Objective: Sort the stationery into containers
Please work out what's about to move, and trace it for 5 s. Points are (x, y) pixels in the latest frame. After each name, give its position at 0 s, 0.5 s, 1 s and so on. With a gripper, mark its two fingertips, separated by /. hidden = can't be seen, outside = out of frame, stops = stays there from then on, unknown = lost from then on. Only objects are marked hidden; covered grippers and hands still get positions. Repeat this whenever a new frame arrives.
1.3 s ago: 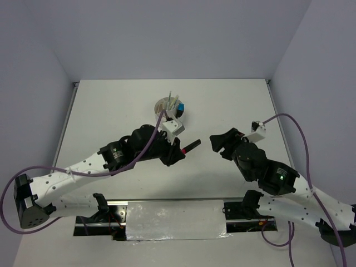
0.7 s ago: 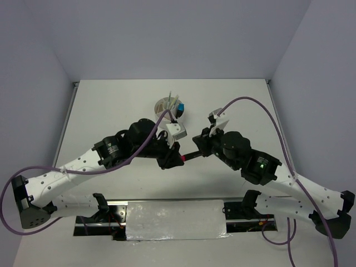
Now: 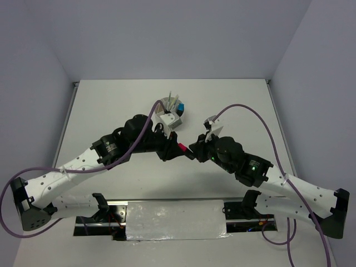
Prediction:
pink-capped black highlighter: (186, 151) (182, 142) hidden hidden hidden hidden hidden hidden (177, 103) stops
robot's left gripper: (182, 149)/(184, 152) (179, 143)/(182, 146) (169, 113)/(174, 114) (176, 105)/(180, 106) (176, 107)/(180, 108) (178, 109)/(182, 110) (174, 108)/(185, 112) (170, 108)/(184, 112) (129, 105)/(150, 104) (79, 138)/(102, 131) (74, 150)/(96, 142)
robot's right gripper: (189, 146)/(190, 145) (210, 132)/(221, 133) (233, 127)/(243, 132) (229, 130)/(239, 134) (226, 129)/(237, 133) (224, 131)/(235, 134) (223, 132)/(234, 135) (222, 131)/(233, 134) (229, 123)/(250, 125) (249, 130)/(271, 131) (252, 138)/(273, 139)

